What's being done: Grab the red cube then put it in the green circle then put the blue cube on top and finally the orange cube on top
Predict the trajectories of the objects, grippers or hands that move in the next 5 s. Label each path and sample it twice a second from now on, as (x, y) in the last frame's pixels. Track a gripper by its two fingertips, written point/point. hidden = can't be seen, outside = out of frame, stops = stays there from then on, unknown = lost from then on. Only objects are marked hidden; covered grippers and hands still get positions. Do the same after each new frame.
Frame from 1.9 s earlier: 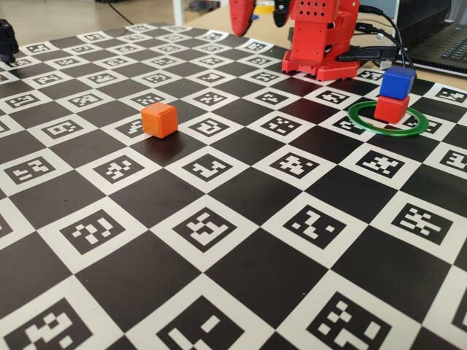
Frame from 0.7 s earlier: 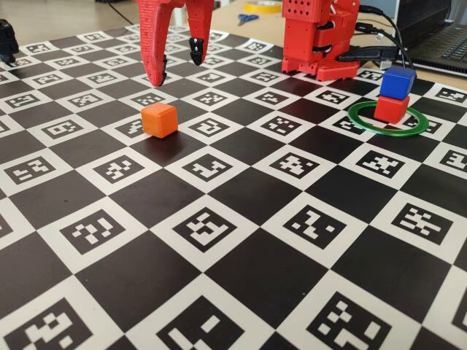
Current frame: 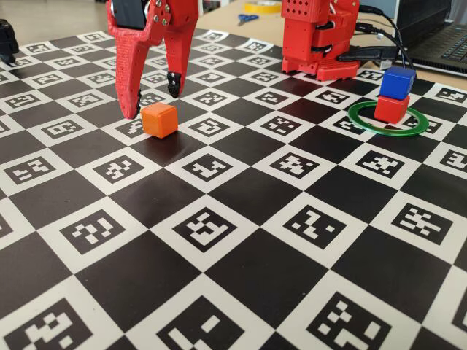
orange cube: (159, 120) (159, 120) (159, 120) (164, 118) (165, 118) (179, 109) (197, 64) (216, 19) hidden hidden (382, 0)
red robot gripper: (131, 119)/(175, 97) (130, 137)/(172, 114) (132, 141)/(173, 118) (153, 137)/(174, 120) (153, 137)/(174, 120) (168, 128)/(188, 110) (183, 84)/(206, 66) (196, 36)/(225, 20) outside outside (369, 13)/(387, 3)

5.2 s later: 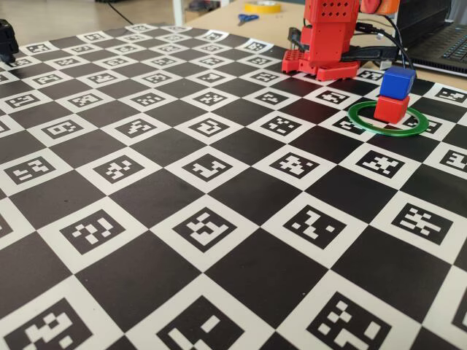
orange cube: (382, 0) (404, 17) (418, 33) (420, 44) (412, 50) (409, 53) (408, 55) stops
red robot gripper: (369, 13)/(387, 3) (387, 34)/(405, 20) (403, 50)/(416, 35) (410, 61)/(416, 46) (402, 67)/(409, 53) (399, 70)/(407, 55) (398, 72)/(406, 57) (396, 73)/(405, 59) (394, 75)/(405, 59) (388, 72)/(406, 56) (385, 57)/(408, 40)

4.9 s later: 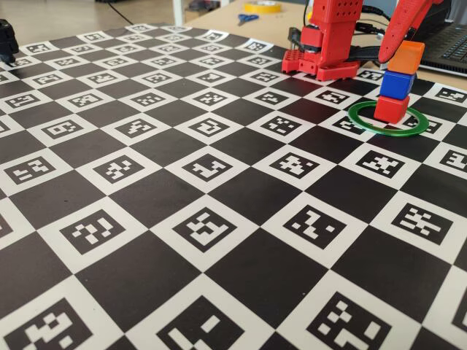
red robot gripper: (382, 62)/(406, 44) (395, 36)/(415, 22) (405, 15)/(422, 4) outside outside outside (201, 11)/(198, 9) (198, 23)/(195, 21) (192, 39)/(190, 37) (192, 45)/(189, 43) (224, 67)/(220, 65)

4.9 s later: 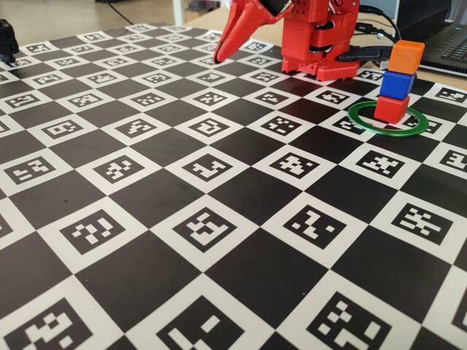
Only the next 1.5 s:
red robot gripper: (218, 63)/(215, 61) (243, 82)/(239, 80) (256, 87)/(252, 87) (257, 87)/(252, 87)

